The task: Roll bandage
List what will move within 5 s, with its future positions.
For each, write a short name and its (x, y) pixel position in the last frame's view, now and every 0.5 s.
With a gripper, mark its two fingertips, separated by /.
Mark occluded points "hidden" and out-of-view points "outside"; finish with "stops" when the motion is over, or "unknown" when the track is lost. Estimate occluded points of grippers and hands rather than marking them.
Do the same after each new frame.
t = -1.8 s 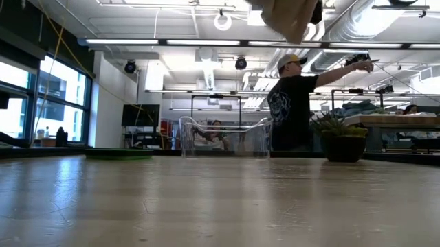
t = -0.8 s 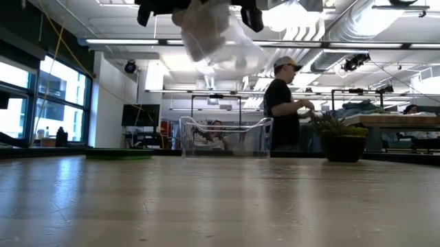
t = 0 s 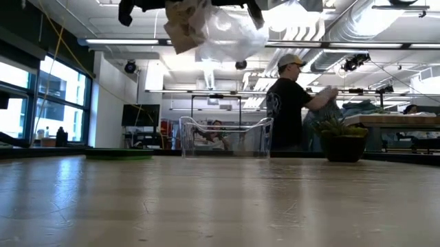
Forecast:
beige elastic bandage: (187, 22) (186, 33) (193, 23) (201, 13) (203, 13) (201, 10) (188, 6) (185, 17) (161, 37) (136, 44) (148, 36)
clear plastic bag: (228, 32) (232, 29) (232, 19) (231, 9) (222, 5) hidden hidden (223, 12) (211, 52) (197, 100) (190, 114)
robot's left gripper: (183, 1)/(183, 0) (189, 14)/(190, 13) (195, 19)/(196, 17) outside outside outside outside outside (153, 42)/(153, 41) (131, 26)/(131, 25) outside
robot's right gripper: (202, 6)/(202, 6) (203, 6)/(203, 6) outside outside outside outside outside outside (192, 5)/(192, 5) (212, 60)/(212, 60) (175, 44)/(175, 44)

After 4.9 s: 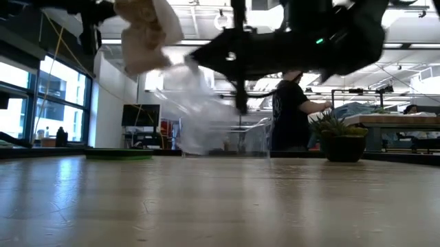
beige elastic bandage: (146, 30) (153, 53) (156, 84) (166, 120) (176, 130) (178, 135) (175, 134) (166, 127) (175, 126) (187, 131) (188, 134)
clear plastic bag: (195, 110) (176, 125) (176, 126) (195, 131) (193, 131) (188, 133) (192, 133) (209, 133) (220, 132) (229, 133) (236, 128)
robot's left gripper: (145, 7)/(145, 5) (153, 29)/(153, 28) (152, 73)/(152, 72) (170, 121)/(171, 120) (198, 122)/(199, 121) (195, 128)/(195, 126) (191, 133)/(191, 131) (180, 134)/(180, 133) (176, 136)/(177, 115) (207, 152)/(211, 137) (217, 157)/(214, 154)
robot's right gripper: (186, 59)/(186, 59) (172, 83)/(172, 83) (176, 84)/(176, 84) (171, 91)/(171, 91) (165, 90)/(165, 90) (163, 71)/(159, 92) (162, 50)/(155, 82) (165, 58)/(159, 87) (166, 57)/(161, 83) (165, 61)/(161, 89) (165, 56)/(163, 89)

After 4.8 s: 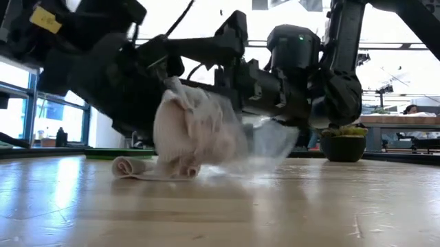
beige elastic bandage: (187, 136) (191, 131) (198, 128) (215, 135) (212, 141) (218, 150) (216, 158) (213, 153) (214, 140) (215, 127) (211, 136)
clear plastic bag: (234, 131) (241, 121) (253, 116) (285, 132) (288, 137) (305, 140) (320, 143) (320, 133) (313, 114) (305, 95) (297, 99)
robot's left gripper: (217, 143)/(216, 132) (214, 152)/(213, 144) (212, 140)/(211, 127) (216, 134)/(216, 120) (208, 134)/(206, 124) (209, 119)/(208, 109) (215, 128)/(216, 119) (218, 88)/(222, 73) (176, 28)/(179, 15) (173, 38)/(179, 23) (153, 82)/(158, 66)
robot's right gripper: (162, 59)/(160, 91) (168, 36)/(165, 66) (170, 51)/(177, 86) (188, 76)/(203, 106) (190, 86)/(207, 115) (194, 101)/(214, 127) (228, 152)/(251, 168) (251, 174)/(251, 175) (221, 59)/(221, 59) (243, 62)/(243, 62) (231, 54)/(244, 77)

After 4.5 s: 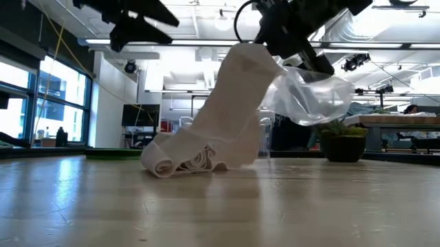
beige elastic bandage: (215, 127) (211, 136) (206, 145) (202, 154) (203, 153) (204, 153) (204, 153) (210, 145) (188, 123) (173, 108) (177, 108)
clear plastic bag: (305, 95) (297, 99) (288, 103) (279, 107) (270, 118) (261, 130) (252, 141) (255, 141) (245, 143) (233, 144) (233, 144)
robot's left gripper: (173, 38)/(179, 23) (153, 82)/(158, 66) (105, 119)/(115, 98) (138, 108)/(148, 88) (157, 101)/(164, 83) (167, 114)/(173, 100) (173, 143)/(184, 128) (177, 164)/(182, 158) (134, 88)/(134, 88) (156, 58)/(156, 58) (162, 64)/(162, 64)
robot's right gripper: (243, 62)/(243, 62) (231, 54)/(244, 77) (243, 71)/(255, 91) (245, 59)/(258, 80) (292, 76)/(309, 88) (319, 68)/(337, 80) (320, 66)/(339, 78) (319, 66)/(337, 78) (296, 25)/(308, 53) (203, 26)/(218, 62) (195, 12)/(210, 49)

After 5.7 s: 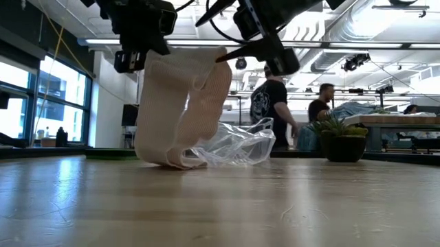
beige elastic bandage: (181, 105) (185, 101) (184, 100) (186, 98) (194, 86) (196, 80) (196, 76) (192, 76) (183, 68) (158, 109) (166, 139)
robot's left gripper: (167, 58)/(167, 58) (169, 61)/(169, 61) (166, 66)/(166, 66) (181, 54)/(181, 54) (176, 26)/(176, 26) (180, 11)/(180, 11) (183, 12)/(183, 12) (164, 38)/(164, 38) (113, 8)/(112, 8) (67, 55)/(66, 55) outside
robot's right gripper: (197, 29)/(215, 61) (190, 22)/(198, 39) (198, 12)/(198, 13) (226, 14)/(228, 18) (223, 9)/(234, 31) (214, 0)/(222, 23) (216, 10)/(217, 11) outside outside (356, 11)/(356, 11) outside

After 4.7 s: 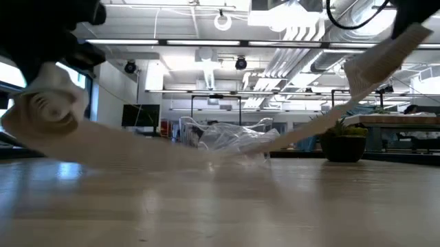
beige elastic bandage: (158, 130) (170, 144) (183, 158) (194, 169) (199, 176) stops
robot's left gripper: (40, 87)/(40, 87) outside outside outside (12, 106)/outside outside (24, 93)/(36, 70) outside/(25, 110) outside/(28, 108) (6, 95)/(32, 81) (67, 112)/(67, 112)
robot's right gripper: (395, 37)/(395, 37) outside outside outside outside (365, 15)/(399, 36) (245, 50)/(267, 75) (231, 64)/(249, 93) (230, 60)/(247, 91) (271, 82)/(275, 90) (249, 93)/(249, 93)

